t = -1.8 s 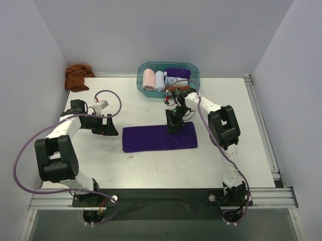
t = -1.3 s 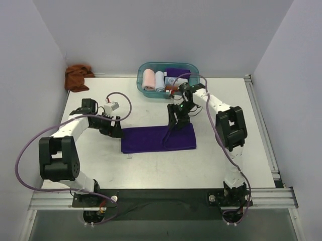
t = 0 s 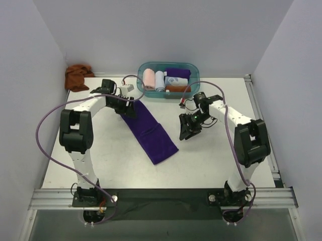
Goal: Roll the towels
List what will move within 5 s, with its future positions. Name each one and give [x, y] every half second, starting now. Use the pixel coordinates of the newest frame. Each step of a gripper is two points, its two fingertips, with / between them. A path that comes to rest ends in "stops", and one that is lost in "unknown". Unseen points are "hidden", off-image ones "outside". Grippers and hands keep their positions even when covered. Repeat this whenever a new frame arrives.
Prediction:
robot's left gripper: [130, 115]/[137, 117] [132, 125]/[137, 125] [132, 120]/[138, 121] [133, 140]/[134, 151] [141, 160]/[139, 169] [143, 164]/[143, 164] [146, 162]/[146, 162] [146, 141]/[146, 141] [144, 140]/[144, 140] [138, 139]/[141, 145] [145, 148]/[144, 160]
robot's right gripper: [180, 140]/[185, 139] [174, 149]/[177, 149] [162, 160]/[167, 159] [162, 136]/[165, 136] [155, 144]/[158, 144] [157, 146]/[159, 146] [162, 128]/[168, 127] [166, 127]/[172, 127] [158, 132]/[163, 133] [156, 146]/[159, 146] [156, 146]/[160, 146]

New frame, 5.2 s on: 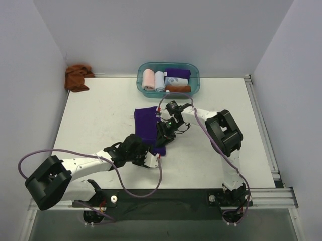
purple towel: [149, 132] [149, 135] [149, 135] [149, 135] [148, 135] [148, 136] [149, 141] stops
robot's left gripper: [148, 147]/[146, 157] [146, 155]/[146, 155] [145, 154]/[145, 154] [146, 153]/[146, 153] [145, 153]/[145, 153] [143, 152]/[143, 152] [114, 137]/[115, 141] [128, 150]/[127, 163] [144, 153]/[140, 165] [146, 154]/[145, 156] [146, 155]/[145, 157]
robot's right gripper: [156, 146]/[160, 146] [163, 139]/[170, 138] [177, 139]/[183, 129] [160, 163]/[160, 149] [152, 158]/[152, 149] [151, 156]/[151, 153] [150, 161]/[151, 159] [150, 158]/[151, 158] [150, 158]/[151, 158] [151, 156]/[153, 156] [170, 134]/[176, 132]

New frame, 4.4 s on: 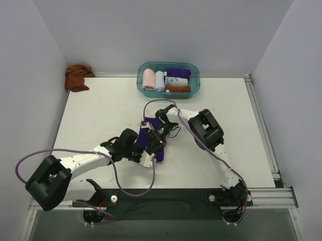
purple towel: [151, 140] [150, 140] [149, 140] [148, 140] [148, 143] [148, 148] [148, 152] [148, 151] [148, 150] [149, 148] [148, 146]
robot's left gripper: [146, 154]/[145, 155] [146, 156]/[145, 157] [146, 151]/[145, 151] [145, 152]/[145, 152] [144, 152]/[144, 152] [135, 140]/[135, 142] [119, 133]/[121, 139] [139, 153]/[136, 166] [145, 155]/[143, 161] [144, 156]/[144, 156] [145, 151]/[145, 151]
robot's right gripper: [151, 156]/[153, 156] [169, 134]/[174, 132] [171, 144]/[176, 137] [158, 162]/[159, 146] [154, 155]/[154, 150] [153, 155]/[153, 153] [155, 161]/[156, 161] [154, 160]/[155, 160] [154, 159]/[155, 159] [159, 142]/[164, 140] [175, 138]/[179, 134]

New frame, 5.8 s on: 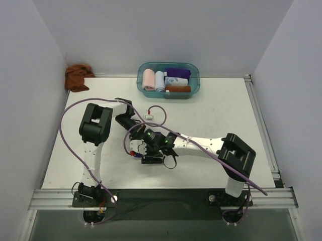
robot's left gripper: [144, 149]/[144, 149] [142, 147]/[143, 147] [124, 128]/[126, 134] [138, 145]/[138, 158] [147, 148]/[144, 160] [147, 151]/[146, 153] [148, 151]/[147, 153] [148, 146]/[148, 148] stops
robot's right gripper: [154, 158]/[154, 143] [154, 151]/[154, 147] [154, 152]/[155, 149] [153, 154]/[154, 153] [153, 155]/[154, 154] [154, 152]/[157, 151] [170, 131]/[176, 127] [179, 141]/[185, 132] [172, 154]/[173, 146] [168, 163]/[165, 150] [155, 157]/[152, 143]

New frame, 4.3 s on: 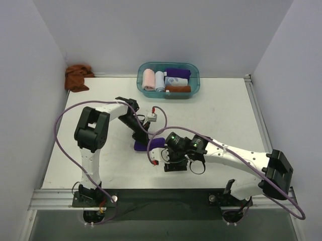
purple towel: [150, 145] [150, 145] [149, 145] [149, 145] [148, 146] [151, 147] [154, 145] [175, 117] [184, 95] [192, 77] [191, 77]
robot's left gripper: [149, 145]/[148, 146] [149, 146]/[149, 147] [149, 149]/[149, 149] [148, 148]/[148, 149] [136, 134]/[136, 136] [135, 139]/[135, 143] [135, 139]/[137, 142] [125, 121]/[130, 128] [125, 125]/[131, 133] [124, 131]/[131, 137] [123, 131]/[130, 137]
robot's right gripper: [176, 167]/[174, 156] [158, 159]/[155, 144] [157, 157]/[153, 143] [155, 149]/[154, 146] [155, 150]/[155, 145] [156, 151]/[156, 146] [158, 149]/[159, 145] [177, 120]/[180, 119] [192, 78]/[196, 78] [189, 81]/[193, 81] [187, 81]/[192, 82]

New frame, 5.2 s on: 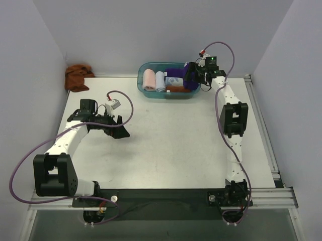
crumpled rust-brown towel: [77, 77] [77, 77] [77, 77] [77, 77] [77, 77] [77, 77] [99, 91] [148, 107] [167, 135] [161, 155] [160, 155]
robot's left gripper: [121, 129]/[130, 134] [103, 105]/[117, 109] [85, 80]/[99, 88] [83, 87]/[92, 97] [78, 76]/[85, 86] [80, 83]/[80, 83] [111, 89]/[111, 89] [154, 93]/[154, 93] [117, 90]/[117, 90] [106, 128]/[112, 131] [122, 140]/[126, 145]
robot's right gripper: [184, 79]/[195, 81] [187, 74]/[202, 75] [196, 79]/[213, 77] [194, 97]/[210, 95] [191, 98]/[206, 96] [192, 98]/[207, 96] [191, 103]/[206, 101] [197, 108]/[212, 105] [203, 115]/[219, 111] [199, 137]/[209, 133] [191, 156]/[199, 153]

